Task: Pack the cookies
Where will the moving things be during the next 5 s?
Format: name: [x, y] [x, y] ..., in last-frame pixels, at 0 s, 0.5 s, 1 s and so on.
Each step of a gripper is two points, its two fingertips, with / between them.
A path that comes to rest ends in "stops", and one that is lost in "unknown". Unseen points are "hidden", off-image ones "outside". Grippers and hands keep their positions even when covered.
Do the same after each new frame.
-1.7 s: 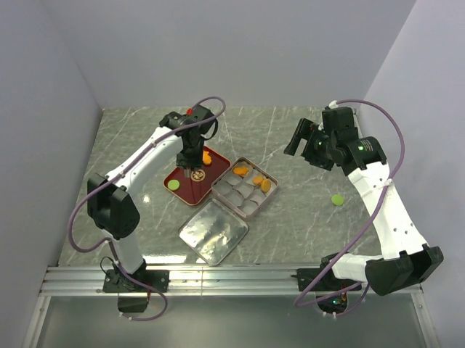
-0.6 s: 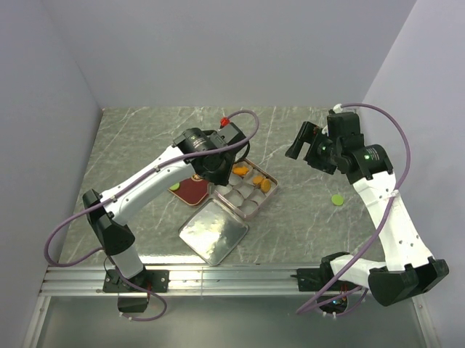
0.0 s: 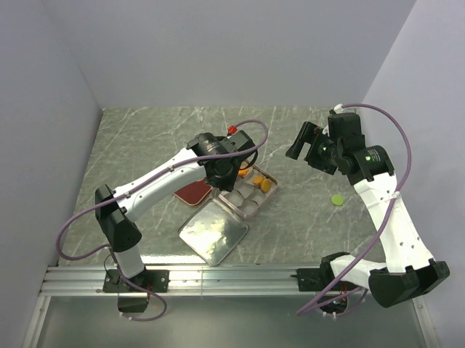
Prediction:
metal tongs: [222, 181] [224, 181] [226, 168] [201, 156] [204, 156] [206, 162] [204, 159] [212, 161] [230, 183] [240, 192] [242, 193]
robot's left gripper: [217, 187]/[225, 190] [218, 186]/[228, 189] [218, 176]/[230, 180] [194, 163]/[206, 164] [196, 163]/[208, 165] [199, 168]/[208, 170] [199, 169]/[206, 170] [207, 166]/[215, 168] [225, 188]/[233, 190] [235, 197]/[243, 201] [233, 199]/[241, 202]

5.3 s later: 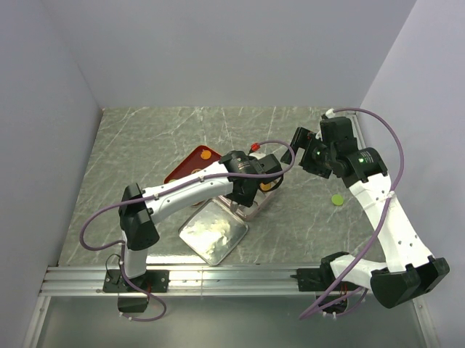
metal tongs: [242, 193] [246, 186] [218, 161] [199, 157] [200, 159] [200, 162] [199, 164] [198, 160] [200, 160] stops
robot's left gripper: [232, 199]/[241, 203] [234, 191]/[245, 196] [211, 170]/[224, 173] [191, 163]/[203, 166] [192, 165]/[203, 167] [193, 166]/[203, 169] [192, 171]/[202, 174] [187, 167]/[197, 171] [189, 167]/[199, 171] stops
robot's right gripper: [282, 159]/[306, 168] [282, 159]/[306, 169] [282, 159]/[306, 169] [282, 156]/[307, 165] [287, 154]/[312, 165] stops

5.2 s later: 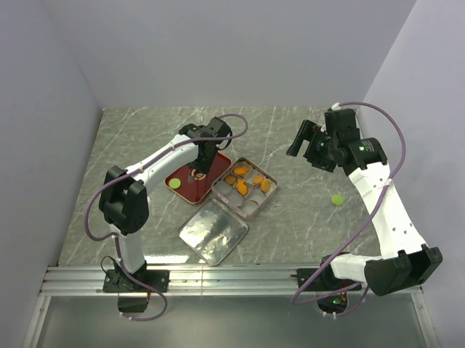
metal tongs: [201, 163] [199, 159] [196, 152] [200, 153] [203, 157] [204, 161] [202, 159] [203, 161] [208, 168] [221, 195] [233, 201]
small orange cookie: hidden hidden hidden hidden hidden hidden hidden hidden hidden [240, 182] [253, 194]
robot's left gripper: [191, 168]/[199, 172] [188, 165]/[194, 168] [185, 158]/[192, 161] [190, 158]/[200, 161] [193, 164]/[202, 168] [193, 165]/[201, 169] [194, 164]/[198, 166] [189, 162]/[194, 164] [207, 170]/[212, 172] [220, 201]/[225, 203] [230, 210]/[234, 213]
robot's right gripper: [289, 152]/[312, 163] [288, 152]/[312, 163] [286, 153]/[310, 164] [285, 154]/[309, 165] [287, 154]/[311, 164] [288, 154]/[312, 164] [287, 154]/[311, 165] [285, 155]/[310, 165] [288, 154]/[312, 164] [291, 160]/[315, 171] [292, 163]/[316, 173]

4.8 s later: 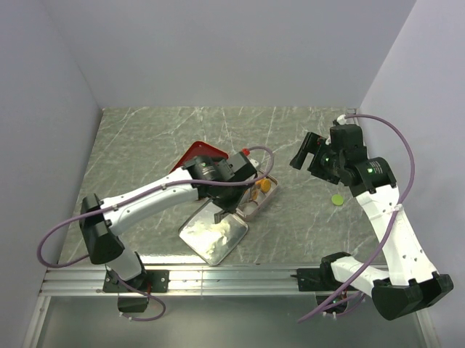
metal tongs: [232, 201] [234, 201] [230, 193] [217, 181] [184, 176] [177, 173] [179, 166] [182, 172] [192, 175] [198, 171] [199, 167]
robot's left gripper: [229, 208]/[233, 211] [229, 209]/[234, 212] [232, 201]/[239, 205] [203, 183]/[213, 187] [167, 185]/[178, 187] [165, 181]/[176, 183] [172, 174]/[182, 176] [170, 182]/[179, 184] [175, 187]/[184, 189] [191, 178]/[200, 180] [188, 178]/[198, 181]

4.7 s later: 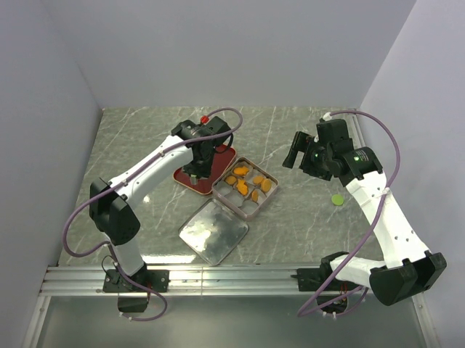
metal tongs: [200, 165] [199, 168] [199, 169] [199, 168] [199, 176] [198, 179] [200, 178] [202, 176] [203, 177] [203, 175] [205, 169]
robot's left gripper: [190, 176]/[199, 178] [188, 179]/[198, 182] [188, 178]/[200, 181] [189, 177]/[200, 179] [190, 184]/[200, 187] [188, 186]/[199, 188] [192, 183]/[203, 186] [191, 185]/[201, 188] [191, 184]/[200, 187] [192, 185]/[200, 188] [192, 174]/[200, 176]

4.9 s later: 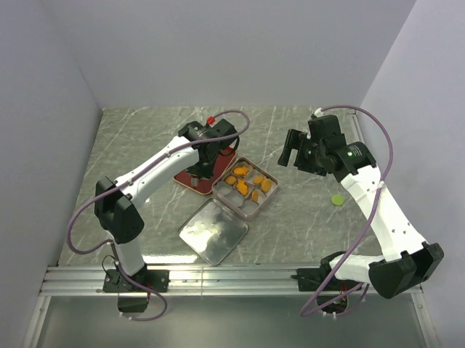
metal tongs: [203, 167] [218, 177] [222, 187] [223, 186] [199, 177] [155, 174] [149, 186] [152, 184] [152, 180] stops
robot's left gripper: [192, 175]/[200, 177] [210, 181]/[217, 185] [213, 191]/[221, 195] [211, 195]/[221, 201] [194, 174]/[207, 178] [137, 183]/[150, 183] [145, 193]/[155, 192] [145, 193]/[158, 191] [138, 180]/[159, 176] [173, 191]/[190, 191] [189, 215]/[198, 216]
robot's right gripper: [280, 162]/[305, 168] [280, 162]/[305, 168] [281, 162]/[306, 168] [280, 164]/[306, 171] [280, 164]/[306, 171] [281, 164]/[306, 170] [281, 164]/[307, 171] [281, 165]/[307, 173] [281, 168]/[307, 177] [283, 170]/[308, 179] [287, 176]/[312, 185]

